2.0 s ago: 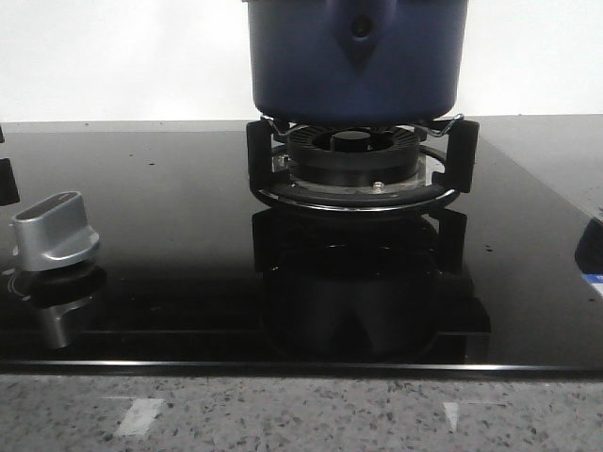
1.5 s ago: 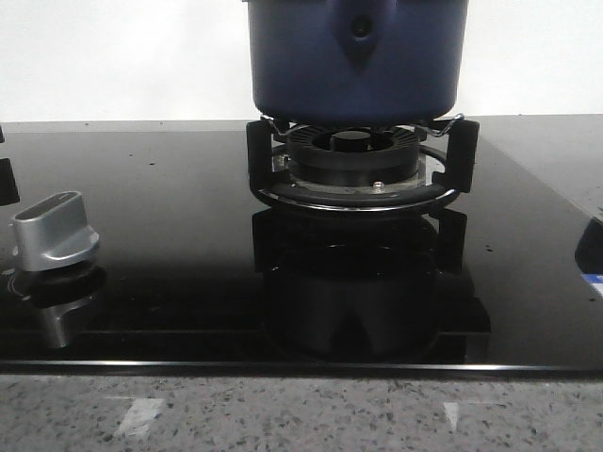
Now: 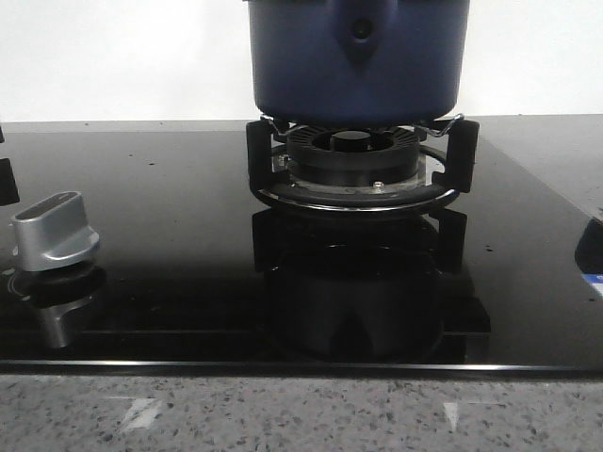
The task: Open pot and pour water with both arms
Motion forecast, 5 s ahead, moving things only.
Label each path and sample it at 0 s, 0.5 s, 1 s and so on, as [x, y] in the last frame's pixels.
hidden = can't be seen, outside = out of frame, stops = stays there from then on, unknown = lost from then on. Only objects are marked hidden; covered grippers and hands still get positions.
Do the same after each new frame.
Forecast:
blue bowl: hidden hidden hidden hidden hidden hidden hidden hidden [593, 89] [584, 47] hidden

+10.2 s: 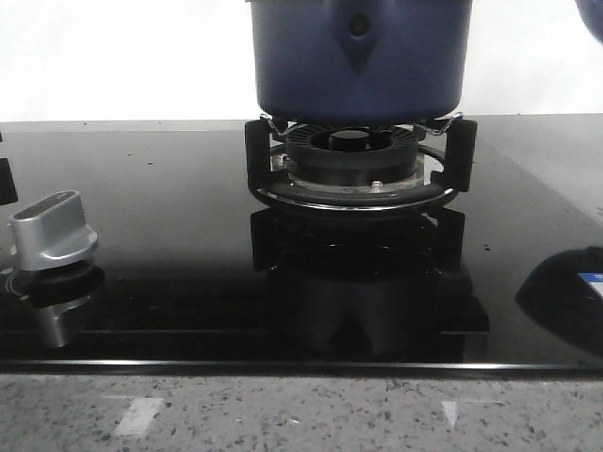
blue bowl: [592, 17] [595, 121] stops

